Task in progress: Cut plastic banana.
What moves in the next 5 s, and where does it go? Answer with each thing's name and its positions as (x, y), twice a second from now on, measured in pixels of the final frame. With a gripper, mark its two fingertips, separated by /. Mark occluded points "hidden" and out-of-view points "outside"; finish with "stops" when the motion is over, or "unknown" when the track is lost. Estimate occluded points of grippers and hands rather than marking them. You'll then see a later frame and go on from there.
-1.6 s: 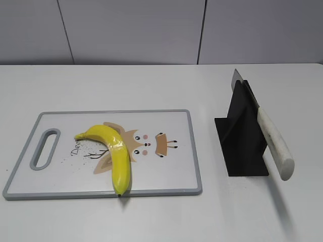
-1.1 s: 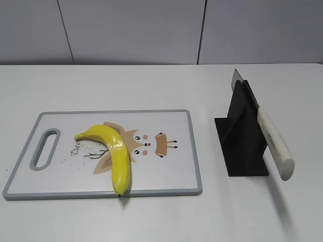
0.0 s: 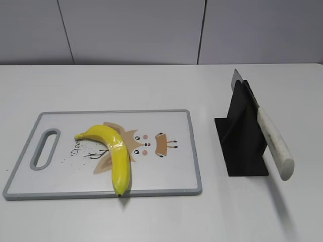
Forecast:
white-handled knife: (264, 123) (264, 123) (264, 123) (264, 123) (264, 123) (264, 123) (264, 123) (269, 115) (283, 97) (289, 78) (265, 58)
robot's right gripper: outside outside/(209, 29) outside (285, 117)/(321, 111) (271, 135)/(307, 131) (263, 150)/(296, 144) (263, 161)/(286, 156) (263, 162)/(275, 160) (273, 131)/(286, 131) (308, 94)/(322, 94) (308, 38)/(322, 38)

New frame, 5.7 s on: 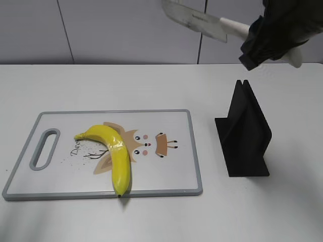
white-handled knife: (232, 30) (181, 51) (139, 76) (123, 87) (125, 99) (130, 118) (134, 134) (136, 133) (135, 110) (134, 98) (140, 102)
robot's left gripper: outside outside (34, 41)/(30, 67) (52, 76)/(48, 97) (57, 89)/(55, 103) (61, 104)/(61, 104) (79, 156)/(79, 157) (81, 157)/(81, 157) (71, 121)/(71, 121) (59, 107)/(59, 107) (62, 81)/(64, 109)
robot's right gripper: (247, 52)/(255, 45) (211, 57)/(215, 48) (167, 80)/(168, 72) (164, 86)/(164, 78) (160, 89)/(160, 82) (167, 103)/(167, 96) (178, 150)/(177, 144) (178, 148)/(177, 142) (179, 110)/(178, 102) (177, 103)/(176, 95) (179, 103)/(178, 96)

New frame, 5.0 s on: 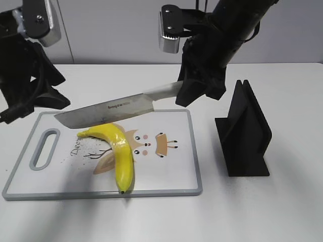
white-handled knife: (140, 103) (157, 65) (191, 40) (229, 53) (266, 67) (286, 83) (280, 99) (273, 109) (266, 124) stops
robot's left gripper: (62, 78)/(65, 107) outside/(21, 46) outside outside outside outside stops
robot's right gripper: (179, 103)/(178, 96) (180, 71)/(183, 66) (204, 40)/(213, 38) (229, 73)/(239, 71) (274, 86)/(286, 85) (290, 104)/(303, 105) (281, 117)/(293, 118) (273, 126)/(284, 126) (260, 136)/(287, 137) (271, 131)/(311, 128) outside

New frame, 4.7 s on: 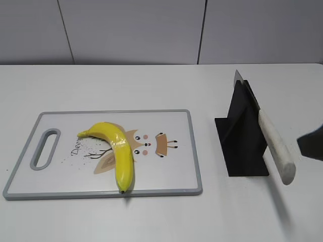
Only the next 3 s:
robot's right gripper: (300, 145)/outside outside outside outside outside outside outside

